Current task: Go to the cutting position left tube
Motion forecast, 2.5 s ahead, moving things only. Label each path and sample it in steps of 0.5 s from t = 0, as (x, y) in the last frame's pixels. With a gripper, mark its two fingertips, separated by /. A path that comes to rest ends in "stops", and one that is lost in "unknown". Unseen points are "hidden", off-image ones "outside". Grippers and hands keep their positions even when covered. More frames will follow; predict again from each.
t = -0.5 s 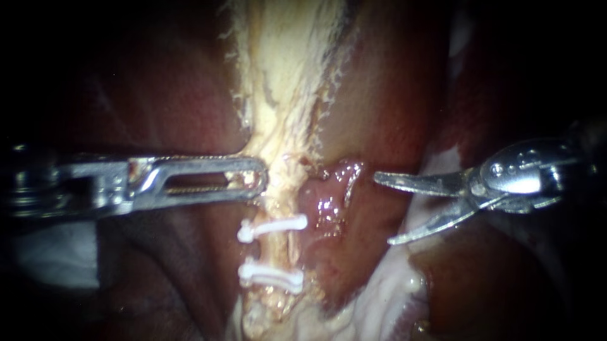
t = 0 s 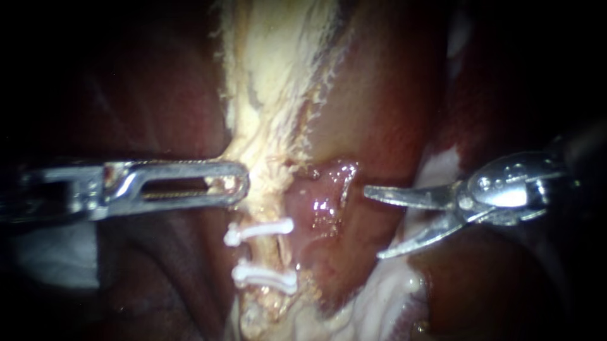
pale gallbladder with clipped tubes: (276, 123) (264, 122) (260, 121) stops
left gripper: (249, 184)/(245, 180) (229, 181)/(224, 178) (221, 184)/(217, 180) stops
right gripper: (364, 191)/(377, 256) (299, 225)/(306, 286) (265, 242)/(272, 296) (252, 246)/(259, 298) (241, 247)/(233, 298) (230, 262)/(215, 313)

